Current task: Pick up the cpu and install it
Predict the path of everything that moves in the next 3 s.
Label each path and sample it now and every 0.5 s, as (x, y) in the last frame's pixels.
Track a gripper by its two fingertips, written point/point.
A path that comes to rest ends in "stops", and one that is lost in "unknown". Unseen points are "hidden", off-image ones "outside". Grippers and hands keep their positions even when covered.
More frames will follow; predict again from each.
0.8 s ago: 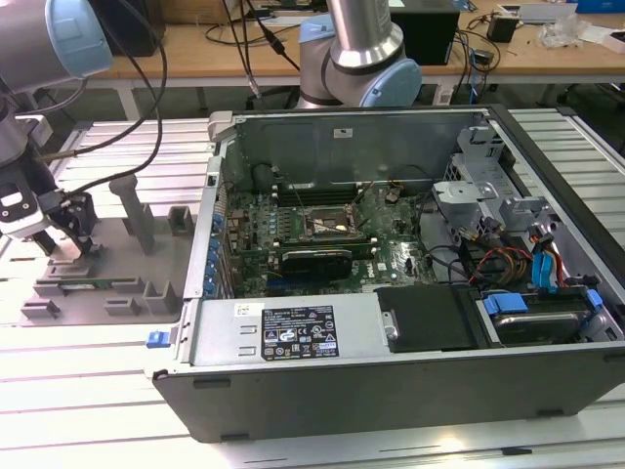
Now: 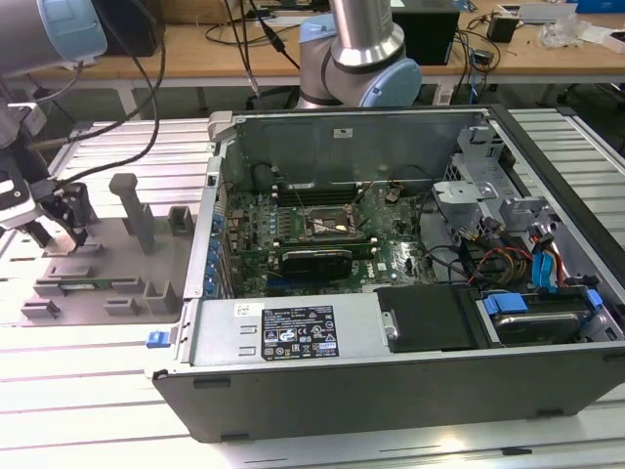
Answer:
silver CPU chip: (60, 244) (54, 236) (48, 228) (43, 221) (38, 214) (33, 207) (29, 201)
gripper: (80, 241)/(49, 243) (74, 231)/(41, 232) (69, 223)/(35, 224) (64, 215)/(30, 216) (59, 207)/(24, 208) (55, 201)/(20, 203) (51, 195)/(16, 196)

